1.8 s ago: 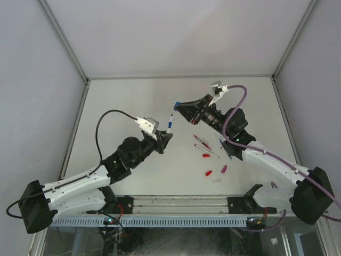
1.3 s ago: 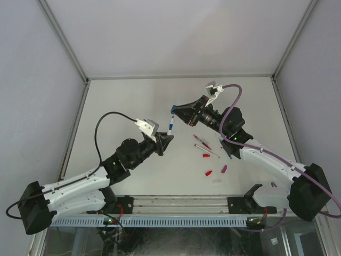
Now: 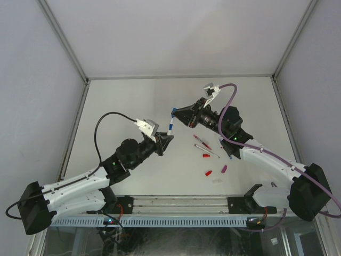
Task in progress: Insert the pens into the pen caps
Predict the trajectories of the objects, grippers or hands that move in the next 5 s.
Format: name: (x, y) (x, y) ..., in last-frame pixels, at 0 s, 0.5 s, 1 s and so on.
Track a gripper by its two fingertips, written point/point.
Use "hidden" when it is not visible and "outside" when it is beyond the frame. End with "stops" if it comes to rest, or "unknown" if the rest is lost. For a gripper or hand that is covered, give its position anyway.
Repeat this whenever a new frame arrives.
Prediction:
blue marker cap: (174, 113) (173, 116) (173, 119) (173, 120) (172, 119) (172, 118) (172, 118) (172, 118) (172, 118) hidden hidden
robot's right gripper: (173, 111)/(174, 111) (172, 116)/(173, 116) (171, 119)/(172, 119) (171, 121)/(172, 120) (170, 128)/(175, 123) (176, 130)/(181, 124) (182, 124)/(194, 115) (184, 111)/(196, 102) (173, 107)/(182, 100) (167, 113)/(173, 109) (166, 116)/(168, 115)

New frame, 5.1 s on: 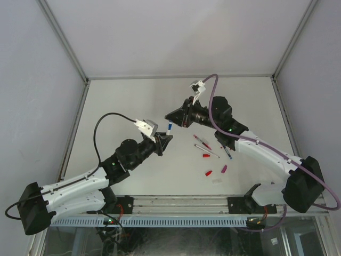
white marker with blue band: (169, 130) (168, 134) (168, 139) (166, 144) (164, 149) (162, 153) (161, 157) (162, 163) (163, 168) (165, 166) (162, 157)
robot's left gripper: (170, 134)/(172, 136) (168, 135)/(170, 137) (168, 143)/(170, 145) (167, 145)/(169, 146) (165, 150)/(167, 152) (164, 153)/(165, 155) (164, 157)/(165, 159) (164, 163)/(166, 165) (167, 168)/(168, 169) (168, 169)/(169, 171) (166, 152)/(168, 154)
robot's right gripper: (166, 117)/(167, 116) (163, 119)/(164, 118) (165, 129)/(166, 128) (162, 132)/(163, 131) (160, 139)/(161, 138) (158, 143)/(159, 142) (157, 147)/(158, 146) (156, 153)/(157, 152) (157, 158)/(158, 156) (161, 157)/(162, 156) (165, 155)/(169, 150)

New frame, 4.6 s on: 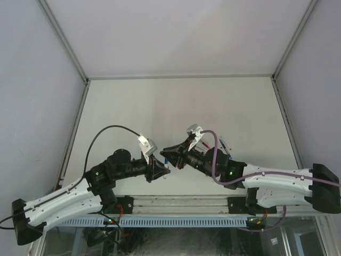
white marker with blue band: (166, 166) (160, 155) (152, 142) (144, 133) (139, 135) stops
blue marker cap: hidden hidden (152, 128) (148, 116) hidden hidden hidden hidden (141, 125) stops
robot's left gripper: (169, 167)/(170, 169) (165, 152)/(167, 153) (153, 144)/(156, 145) (142, 137)/(144, 137) (138, 138)/(141, 138) (138, 139)/(140, 139) (137, 140)/(139, 140) (136, 140)/(140, 140) (134, 127)/(139, 126) (125, 126)/(131, 126) (118, 130)/(125, 130)
robot's right gripper: (161, 154)/(163, 153) (166, 156)/(172, 150) (176, 159)/(188, 151) (179, 164)/(192, 155) (185, 165)/(197, 156) (186, 167)/(197, 157) (188, 167)/(199, 158) (191, 165)/(202, 157) (201, 152)/(212, 149) (222, 147)/(231, 149) (223, 150)/(232, 151)

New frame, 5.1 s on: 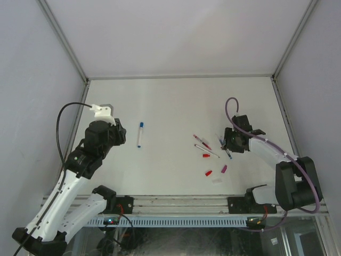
thin blue pen: (225, 148) (225, 148) (224, 148) (223, 148) (222, 148) (220, 148) (220, 148) (221, 147) (208, 147) (182, 149) (169, 146)
robot's left gripper: (118, 131)/(125, 130) (117, 130)/(123, 130) (117, 131)/(123, 130) (118, 131)/(124, 130) (118, 131)/(123, 130) (118, 131)/(124, 130) (118, 131)/(124, 130) (117, 131)/(123, 130) (123, 134)/(130, 133) (147, 138)/(153, 138) (162, 137)/(167, 137)
robot's right gripper: (224, 149)/(232, 150) (225, 151)/(229, 152) (223, 150)/(227, 151) (223, 151)/(226, 151) (221, 150)/(223, 150) (220, 150)/(221, 150) (219, 150)/(220, 150) (220, 150)/(221, 150) (212, 147)/(213, 147) (179, 152)/(180, 152) (168, 148)/(168, 148)

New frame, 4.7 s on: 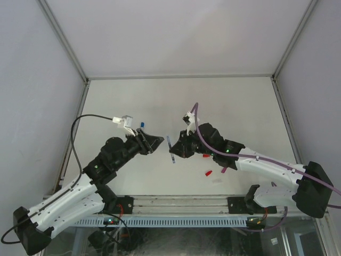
thin blue pen: (170, 149) (168, 144) (167, 144) (167, 143) (167, 142) (168, 141) (165, 144) (161, 143) (147, 139) (136, 137) (135, 138)
clear pen cap: (217, 181) (217, 181) (217, 181) (217, 181) (217, 181) (217, 181) (217, 181) (217, 181) (217, 181) (215, 183) (211, 187)
robot's left gripper: (157, 138)/(163, 138) (167, 139)/(171, 138) (169, 138)/(169, 138) (168, 137)/(168, 137) (168, 138)/(171, 138) (170, 142)/(173, 142) (171, 144)/(172, 144) (163, 143)/(165, 143) (147, 142)/(148, 143) (136, 140)/(137, 141) (135, 141)/(136, 141)
robot's right gripper: (170, 150)/(171, 150) (167, 147)/(168, 147) (166, 148)/(169, 147) (167, 152)/(167, 152) (167, 150)/(167, 150) (168, 149)/(168, 149) (169, 151)/(171, 150) (184, 152)/(193, 148) (205, 162)/(217, 162) (210, 178)/(224, 178) (211, 181)/(221, 180)

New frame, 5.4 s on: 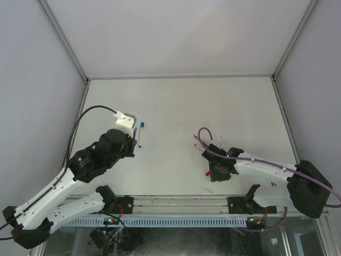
thin blue pen: (133, 139) (130, 141) (130, 141) (130, 141) (129, 141) (129, 141) (129, 141) (127, 139) (132, 139) (148, 141) (164, 142)
clear pen cap: (208, 191) (208, 191) (208, 191) (207, 191) (198, 186) (187, 175) (188, 177) (188, 176) (188, 167) (188, 153) (188, 138)
robot's left gripper: (134, 141)/(136, 141) (131, 142)/(133, 143) (131, 142)/(132, 142) (130, 141)/(131, 142) (129, 142)/(130, 142) (128, 142)/(130, 142) (128, 141)/(129, 142) (126, 141)/(127, 141) (133, 137)/(134, 137) (156, 142)/(157, 142) (166, 141)/(167, 141)
robot's right gripper: (213, 181)/(218, 181) (207, 179)/(213, 178) (205, 193)/(212, 189) (207, 191)/(209, 190) (191, 182)/(192, 181) (186, 175)/(188, 174) (186, 177)/(188, 176) (189, 177)/(190, 177) (185, 166)/(186, 166) (189, 156)/(190, 155) (187, 140)/(188, 140)

